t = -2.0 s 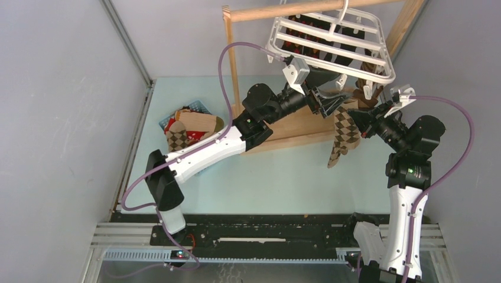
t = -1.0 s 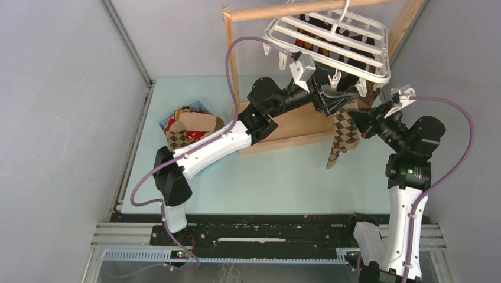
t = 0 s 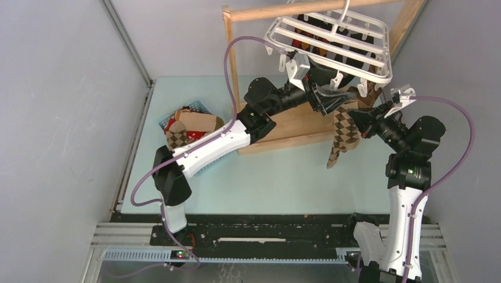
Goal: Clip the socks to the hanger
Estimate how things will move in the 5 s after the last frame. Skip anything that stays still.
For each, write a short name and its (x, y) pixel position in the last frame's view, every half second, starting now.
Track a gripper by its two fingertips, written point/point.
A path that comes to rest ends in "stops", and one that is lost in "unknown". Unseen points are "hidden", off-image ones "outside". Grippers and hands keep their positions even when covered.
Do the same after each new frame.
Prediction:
robot's left gripper: (347, 74)/(355, 93) (347, 73)/(354, 92) (347, 74)/(354, 93) (346, 73)/(353, 93) (344, 71)/(352, 87) (343, 72)/(350, 89) (341, 76)/(348, 93) (338, 72)/(344, 88) (336, 73)/(341, 88) (333, 72)/(338, 87) (334, 76)/(337, 83)

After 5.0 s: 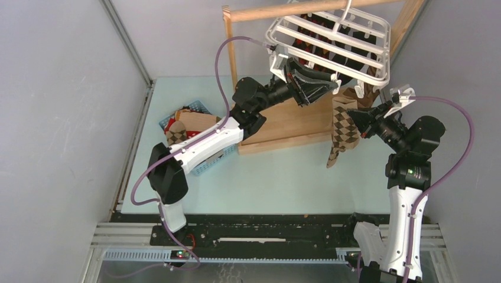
brown argyle sock: (344, 129) (343, 130) (342, 130) (339, 127) (336, 123) (334, 121) (332, 120) (330, 118) (333, 120) (323, 112) (327, 114)
robot's left gripper: (334, 76)/(337, 83) (335, 77)/(337, 81) (334, 75)/(336, 78) (334, 72)/(336, 74) (333, 67)/(334, 69) (334, 70)/(335, 72) (334, 70)/(336, 72) (334, 70)/(336, 73) (326, 72)/(333, 82) (299, 97)/(310, 111) (257, 123)/(273, 141)
robot's right gripper: (349, 109)/(349, 109) (348, 109)/(348, 109) (346, 113)/(346, 113) (342, 114)/(342, 114) (342, 105)/(342, 105) (340, 100)/(340, 100) (340, 98)/(340, 98) (340, 96)/(340, 96) (339, 99)/(339, 99) (334, 124)/(343, 117) (333, 156)/(354, 143)

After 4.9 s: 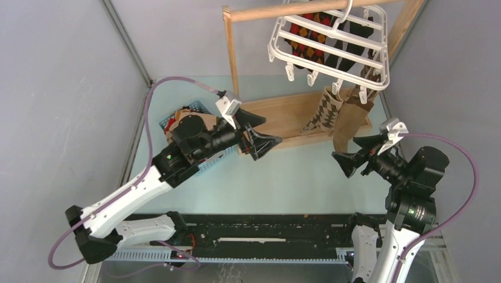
brown argyle sock: (325, 112) (335, 119) (336, 113) (341, 118) stops
brown argyle sock: (177, 138) (177, 138) hidden (177, 141) (177, 141) (175, 137) (220, 133) (274, 134) (278, 141) (275, 151) (282, 168)
robot's left gripper: (267, 120)/(281, 138) (212, 135)/(233, 146) (191, 145)/(211, 145) (176, 147)/(188, 144) (179, 154)/(181, 153) (174, 142)/(174, 142) (225, 137)/(225, 137) (268, 139)/(268, 139) (275, 144)/(275, 144) (270, 138)/(271, 139) (234, 134)/(246, 140)
robot's right gripper: (334, 151)/(353, 138) (335, 170)/(355, 158) (337, 170)/(358, 158) (335, 167)/(354, 155) (334, 164)/(352, 151) (329, 167)/(345, 150) (316, 183)/(321, 155) (298, 177)/(299, 148) (284, 162)/(287, 141) (281, 161)/(281, 161) (281, 162)/(281, 162)

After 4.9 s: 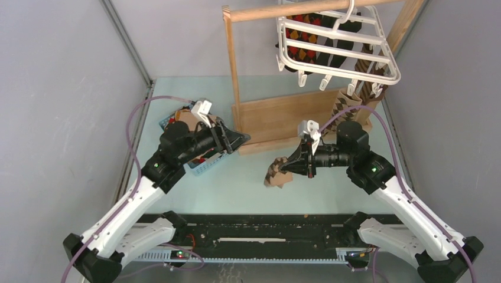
brown argyle sock: (278, 174) (293, 153) (301, 157) (301, 156) (302, 157) (303, 158) (297, 168) (294, 178) (292, 181) (291, 180) (306, 168)
robot's left gripper: (240, 133)/(250, 136) (250, 141)/(259, 154) (266, 143)/(277, 167) (281, 138)/(289, 161) (289, 141)/(294, 161) (293, 150)/(293, 150) (283, 153)/(283, 153) (289, 162)/(289, 162) (289, 167)/(289, 167) (290, 169)/(290, 169) (278, 145)/(282, 171)
robot's right gripper: (279, 167)/(279, 167) (293, 147)/(293, 147) (300, 145)/(300, 145) (301, 144)/(301, 144) (301, 144)/(301, 144) (301, 144)/(303, 144) (309, 183)/(316, 159) (301, 176)/(302, 153) (297, 171)/(296, 157) (296, 163)/(296, 163) (316, 157)/(316, 157)

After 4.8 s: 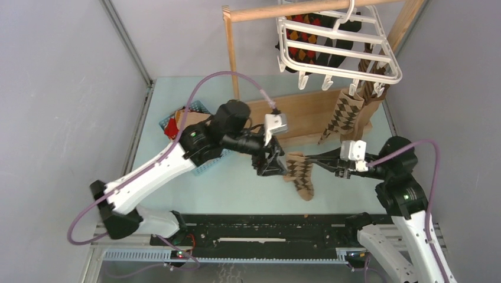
brown argyle sock: (300, 174) (316, 158) (332, 143) (331, 144) (329, 144) (330, 144) (331, 144) (332, 143) (330, 142) (329, 140) (327, 138)
robot's left gripper: (285, 155)/(288, 173) (294, 117)/(301, 144) (307, 90)/(318, 114) (308, 91)/(322, 111) (314, 88)/(329, 106) (315, 70)/(332, 88) (321, 65)/(337, 82) (325, 67)/(339, 84) (330, 66)/(342, 82) (331, 69)/(340, 80) (332, 69)/(338, 79)
robot's right gripper: (306, 157)/(306, 157) (329, 142)/(329, 142) (342, 125)/(342, 125) (345, 121)/(345, 121) (344, 122)/(344, 122) (345, 121)/(345, 121) (345, 121)/(345, 121) (346, 120)/(346, 120) (346, 120)/(346, 120) (346, 120)/(346, 120) (338, 117)/(338, 117)

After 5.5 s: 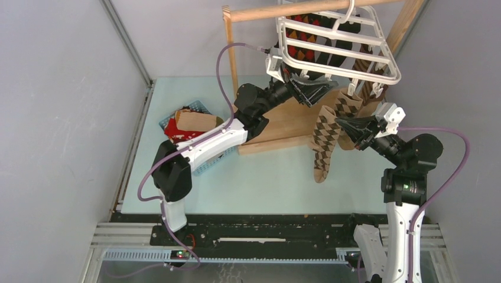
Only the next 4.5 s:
brown argyle sock: (325, 141) (326, 139) (326, 142) (326, 140) (326, 139) (326, 141) (322, 131) (320, 120) stops
robot's left gripper: (330, 67)/(336, 81) (325, 70)/(334, 90) (321, 67)/(329, 91) (321, 69)/(328, 90) (326, 73)/(327, 77) (328, 70)/(329, 75) (329, 67)/(330, 71) (330, 70)/(330, 74) stops
robot's right gripper: (338, 117)/(338, 117) (337, 117)/(337, 117) (337, 118)/(337, 118) (337, 118)/(337, 118) (337, 117)/(337, 117) (337, 116)/(337, 116) (334, 107)/(334, 107) (331, 93)/(331, 93) (333, 88)/(333, 88) (334, 86)/(334, 86)

